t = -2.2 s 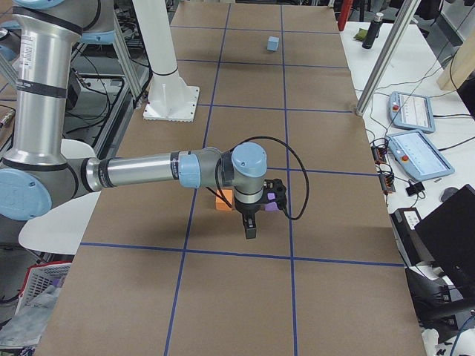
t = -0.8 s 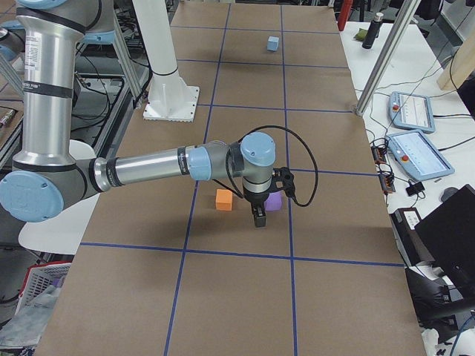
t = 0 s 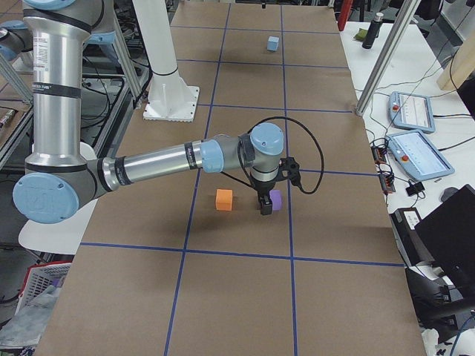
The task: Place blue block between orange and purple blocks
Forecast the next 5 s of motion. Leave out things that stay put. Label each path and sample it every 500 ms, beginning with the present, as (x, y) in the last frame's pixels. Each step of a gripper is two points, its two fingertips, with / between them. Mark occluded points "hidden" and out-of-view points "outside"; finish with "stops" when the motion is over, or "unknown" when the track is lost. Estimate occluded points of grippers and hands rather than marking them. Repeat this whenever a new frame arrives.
light blue block: (273, 44) (273, 44) (273, 44) (273, 44) (273, 44) (275, 46) (272, 58) (265, 79) (257, 100) (256, 104) (257, 104)
robot's left gripper: (259, 15)/(256, 20) (259, 28)/(256, 33) (264, 39)/(260, 45) (266, 44)/(263, 50) (266, 48)/(263, 55) (268, 52)/(266, 56) (264, 68)/(264, 72) (250, 96)/(251, 101) (247, 106)/(248, 113) (248, 99)/(248, 109) (252, 64)/(249, 72)
robot's right gripper: (258, 189)/(264, 212) (259, 188)/(265, 211) (259, 188)/(265, 211) (259, 188)/(265, 211) (259, 188)/(265, 211) (259, 188)/(265, 211) (259, 188)/(265, 211) (259, 188)/(265, 211) (258, 188)/(265, 211) (259, 185)/(266, 208) (269, 153)/(276, 174)

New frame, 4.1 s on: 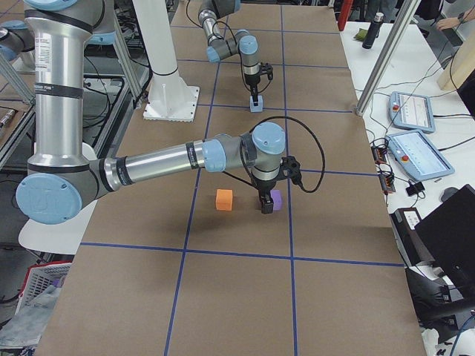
light blue block: (256, 104) (256, 104) (257, 104) (257, 105) (257, 105) (257, 105) (258, 105) (264, 106) (266, 119) (260, 153) (255, 178)
robot's left gripper: (247, 105)/(248, 113) (249, 95)/(248, 105) (253, 57)/(250, 64) (260, 24)/(255, 30) outside/(257, 5) outside outside stops
robot's right gripper: (258, 188)/(265, 211) (261, 183)/(267, 205) (271, 144)/(277, 164) (268, 103)/(272, 120) (258, 90)/(262, 103) (258, 91)/(262, 102) (255, 100)/(259, 110) (256, 103)/(259, 110) (270, 111)/(272, 119) (265, 146)/(266, 157) (252, 181)/(252, 193)

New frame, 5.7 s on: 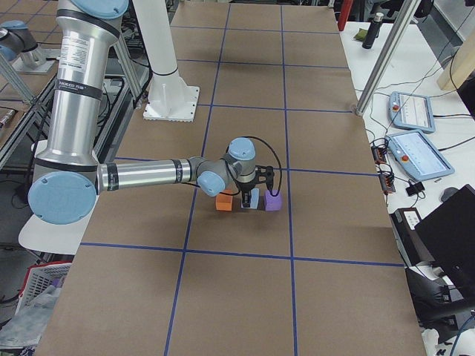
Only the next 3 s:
robot's right gripper: (249, 194)/(248, 206) (246, 197)/(246, 208) (246, 192)/(246, 208) (249, 185)/(250, 204) (257, 201)/(261, 223) (254, 206)/(260, 230) (253, 207)/(259, 231)

